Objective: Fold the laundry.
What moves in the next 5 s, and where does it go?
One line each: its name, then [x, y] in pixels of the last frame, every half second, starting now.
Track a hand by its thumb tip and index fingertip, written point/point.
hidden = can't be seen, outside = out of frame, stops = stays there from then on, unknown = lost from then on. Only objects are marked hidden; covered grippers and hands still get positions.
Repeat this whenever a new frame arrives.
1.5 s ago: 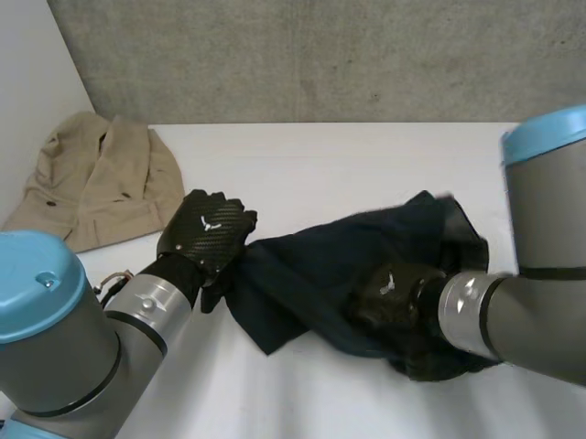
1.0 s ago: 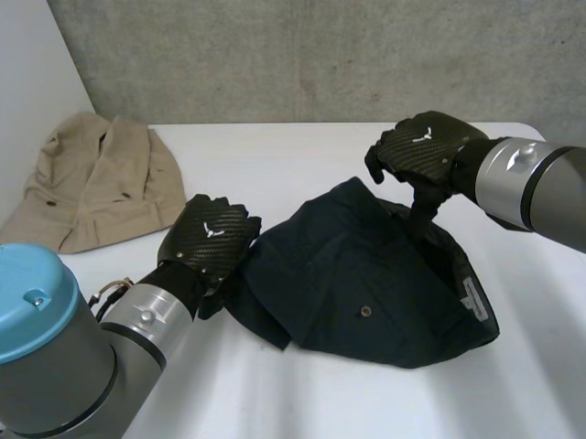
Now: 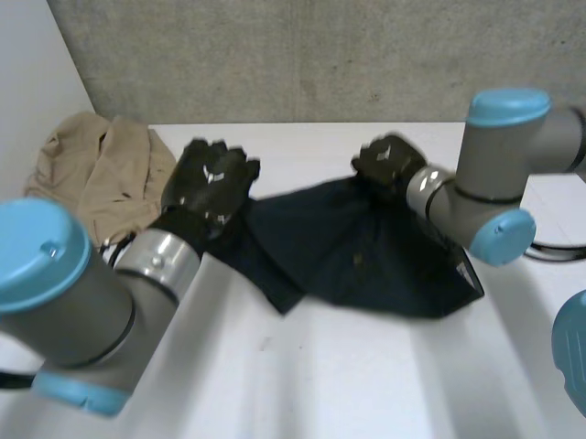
dark navy shorts: [348, 249] [298, 80] [320, 270] [321, 276] [333, 286] [331, 294] [311, 66] [318, 252] [335, 295] [354, 253] [347, 253]
left black robot hand: [240, 207]/[255, 172] outside [259, 320]/[274, 294] [221, 321]/[231, 284] [195, 334]/[210, 302] [236, 282]/[251, 261] [190, 32]/[201, 5] [218, 321]/[224, 292] [250, 326]/[257, 300] [277, 177]/[289, 150] [275, 181]/[291, 127]
right black robot hand: [374, 192]/[355, 168] outside [418, 316]/[400, 294] [441, 311]/[425, 286] [464, 322]/[445, 296] [442, 285]/[424, 265] [461, 41]/[445, 11] [461, 289]/[441, 266] [455, 316]/[438, 295] [449, 217]/[436, 185] [453, 223]/[437, 157]

